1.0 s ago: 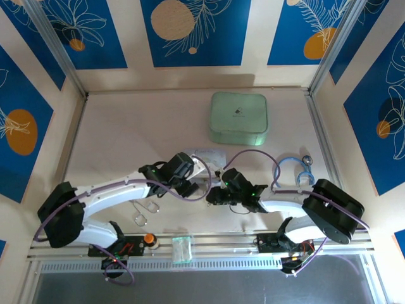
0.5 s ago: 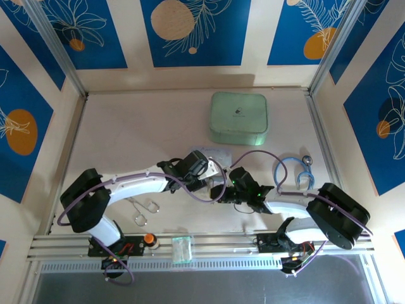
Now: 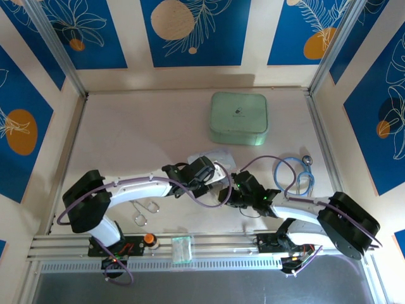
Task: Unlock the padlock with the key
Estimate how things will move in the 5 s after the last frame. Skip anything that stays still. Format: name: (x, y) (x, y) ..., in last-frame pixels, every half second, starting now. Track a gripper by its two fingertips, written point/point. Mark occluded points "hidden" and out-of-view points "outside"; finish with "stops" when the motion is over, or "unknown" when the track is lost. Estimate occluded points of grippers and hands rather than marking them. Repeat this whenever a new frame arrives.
lavender cartoon tin box: (213, 167) (213, 166) (213, 165) (213, 161) (213, 161) (210, 160) (202, 157) (199, 156) stops
small brass padlock with keys: (218, 193) (220, 192) (223, 191) (227, 186) (229, 184) (228, 184) (228, 188) (229, 190) stops
robot's left gripper: (204, 177)/(208, 185) (205, 179)/(210, 190) (207, 177)/(211, 187) (209, 176)/(213, 185) (209, 176)/(213, 184) (204, 172)/(209, 182) (188, 161)/(196, 177) (185, 155)/(199, 172) (177, 148)/(196, 163) (133, 142)/(158, 147) (112, 148)/(136, 148)
robot's right gripper: (220, 196)/(222, 196) (220, 197)/(222, 197) (223, 190)/(225, 191) (224, 186)/(226, 187) (227, 176)/(228, 177) (224, 182)/(225, 184) (226, 189)/(228, 190) (229, 192)/(234, 194) (232, 191)/(244, 194) (237, 159)/(258, 159) (263, 146)/(285, 148)

